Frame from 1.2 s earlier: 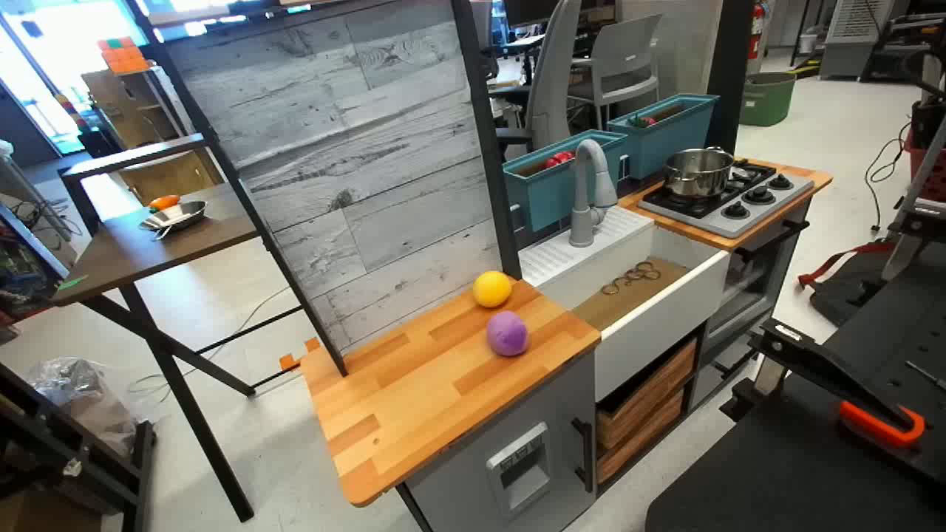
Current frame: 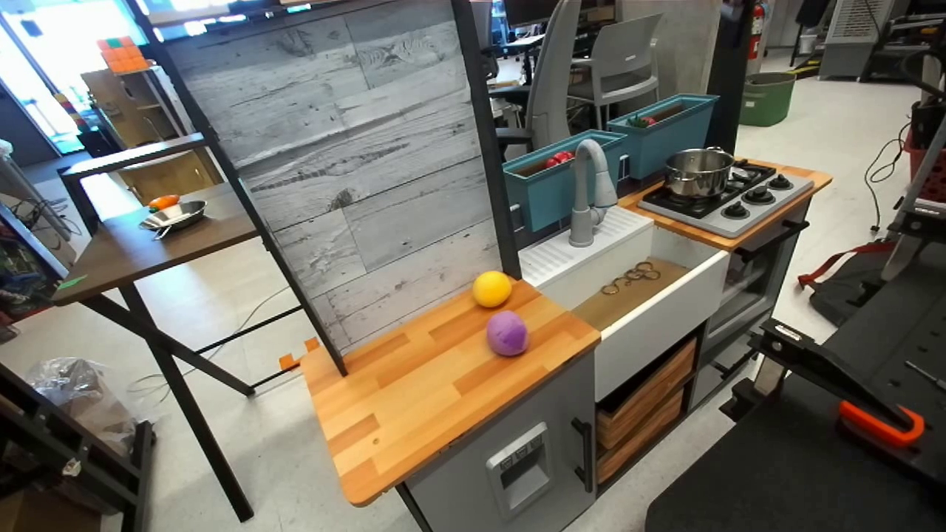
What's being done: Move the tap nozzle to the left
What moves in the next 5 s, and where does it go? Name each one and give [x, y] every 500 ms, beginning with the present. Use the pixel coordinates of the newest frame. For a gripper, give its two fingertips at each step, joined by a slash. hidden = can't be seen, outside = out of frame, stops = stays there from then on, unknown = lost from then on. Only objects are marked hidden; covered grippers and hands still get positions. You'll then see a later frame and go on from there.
gripper: [804, 23]/[731, 45] [815, 38]/[739, 70] [778, 106]/[701, 126] [708, 158]/[643, 168] [662, 189]/[606, 202] [611, 181]/[560, 195] [611, 192]/[569, 205] [606, 204]/[586, 210] [602, 208]/[583, 211] [591, 212]/[572, 213] [580, 217]/[562, 212]

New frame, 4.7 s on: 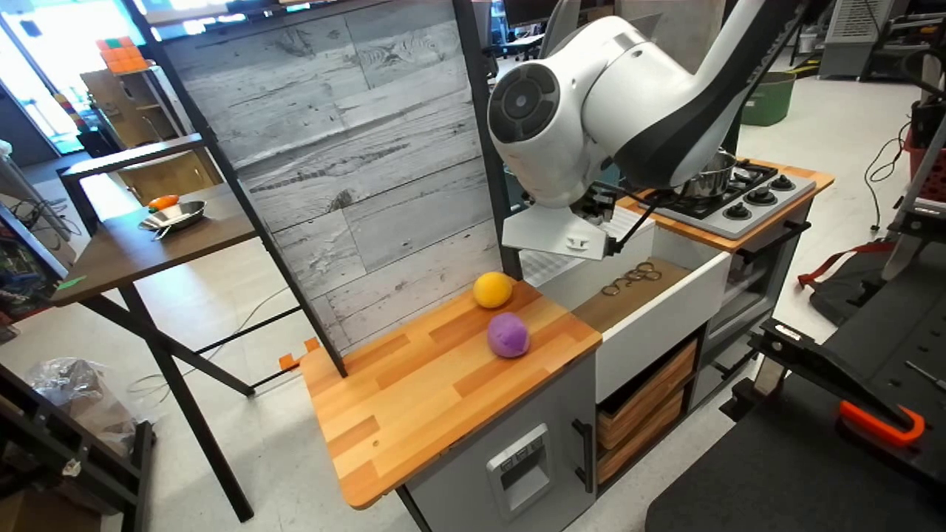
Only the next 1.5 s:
gripper: [585, 215]/[567, 213] [575, 217]/[558, 211] [559, 221]/[536, 211] [483, 242]/[429, 220]

